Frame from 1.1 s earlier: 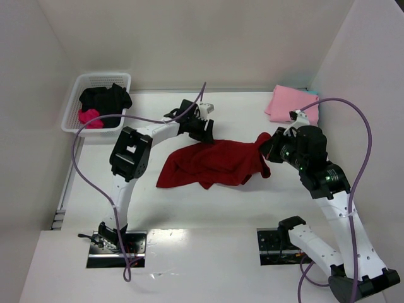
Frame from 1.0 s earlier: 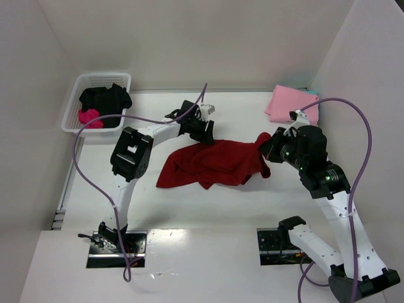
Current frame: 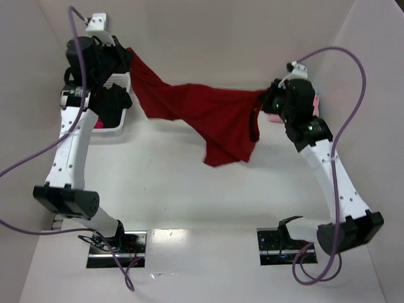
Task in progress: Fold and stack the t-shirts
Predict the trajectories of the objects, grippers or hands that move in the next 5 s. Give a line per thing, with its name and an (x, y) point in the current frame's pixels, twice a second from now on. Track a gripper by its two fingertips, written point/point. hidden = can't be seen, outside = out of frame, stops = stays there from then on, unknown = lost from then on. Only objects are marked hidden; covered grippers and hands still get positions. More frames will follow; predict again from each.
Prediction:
dark red t-shirt: (203, 112) (207, 93) (215, 119) (210, 124) (204, 128) (206, 167) (206, 178) (205, 178) (207, 181) stops
robot's left gripper: (134, 54)/(134, 54) (105, 64)/(105, 64) (123, 61)/(123, 61) (113, 62)/(113, 62) (97, 95)/(97, 95) (131, 125)/(131, 125) (141, 131)/(141, 131) (147, 143)/(147, 143) (143, 170)/(156, 164) (141, 167)/(159, 157) (139, 183)/(155, 171)
robot's right gripper: (261, 96)/(261, 96) (291, 51)/(291, 51) (299, 56)/(299, 56) (290, 71)/(290, 71) (303, 79)/(303, 79) (272, 118)/(272, 118) (258, 131)/(258, 131) (255, 146)/(255, 146) (250, 157)/(250, 157) stops

